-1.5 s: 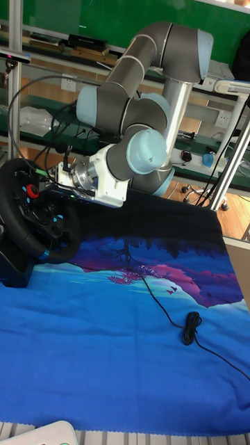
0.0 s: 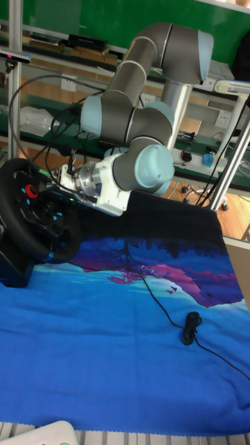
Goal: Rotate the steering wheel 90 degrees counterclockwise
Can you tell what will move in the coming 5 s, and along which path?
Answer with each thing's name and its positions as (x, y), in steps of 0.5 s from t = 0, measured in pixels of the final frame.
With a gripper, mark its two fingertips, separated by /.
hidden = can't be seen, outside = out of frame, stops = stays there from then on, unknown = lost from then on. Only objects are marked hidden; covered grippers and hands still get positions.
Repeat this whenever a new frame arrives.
robot gripper: (39, 191)/(47, 195) (37, 188)/(44, 192) (34, 185)/(41, 189) (34, 184)/(40, 188) (34, 185)/(41, 189) (35, 186)/(41, 190) (40, 185)/(46, 189) (45, 183)/(51, 187) (43, 183)/(50, 187) (36, 181)/(43, 185) (30, 179)/(37, 182)

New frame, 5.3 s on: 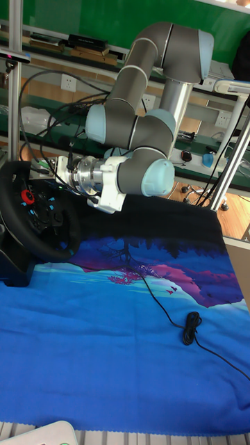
robot gripper: (27, 177)/(33, 181) (28, 178)/(34, 182) (28, 179)/(34, 183) (27, 181)/(34, 185) (28, 181)/(34, 185) (28, 182)/(33, 185) (28, 182)/(33, 185) stops

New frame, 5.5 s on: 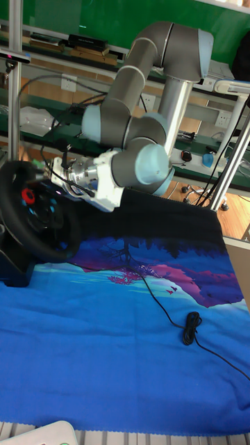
black steering wheel: (37, 215) (39, 212) (40, 209) stops
robot gripper: (30, 184)/(33, 186) (32, 177)/(36, 179) (35, 172)/(38, 173) (38, 173)/(41, 174) (40, 174)/(43, 176) (44, 182)/(47, 184) (49, 195)/(52, 197) (54, 208)/(56, 211) (42, 203)/(44, 205) (29, 198)/(31, 200) (27, 192)/(28, 194)

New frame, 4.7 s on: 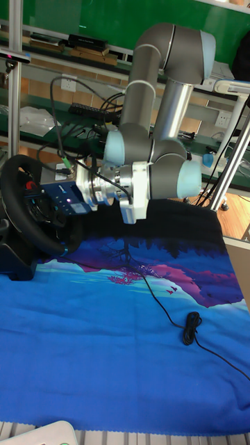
black steering wheel: (39, 210) (39, 210) (39, 210) (39, 210) (39, 210) (40, 210) (41, 211) (42, 212) (45, 213) (45, 213) (41, 211)
robot gripper: (24, 196)/(26, 198) (28, 190)/(30, 192) (30, 184)/(32, 186) (26, 180)/(28, 182) (21, 175)/(23, 178) (23, 184)/(25, 186) (25, 192)/(27, 195) (28, 199)/(30, 202) (33, 203)/(35, 206) (37, 207)/(40, 209) (45, 214)/(48, 216)

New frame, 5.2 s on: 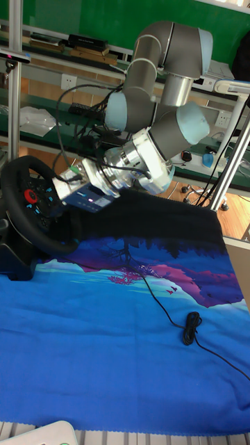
robot gripper: (48, 217)/(51, 219) (77, 228)/(81, 228) (81, 228)/(85, 229) (85, 229)/(90, 230) (88, 230)/(93, 231) (86, 234)/(91, 235) (83, 232)/(88, 233) (71, 210)/(76, 211) (61, 199)/(65, 201) (57, 198)/(61, 199) (56, 201)/(61, 202)

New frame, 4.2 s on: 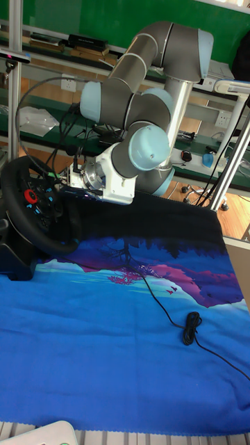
robot gripper: (57, 196)/(61, 197) (56, 199)/(61, 200) (56, 202)/(61, 203) (55, 202)/(59, 203) (53, 197)/(57, 199) (50, 192)/(54, 194) (49, 190)/(53, 192) (49, 187)/(53, 189) (49, 185)/(52, 186) (48, 182)/(52, 183) (93, 207)/(98, 208)

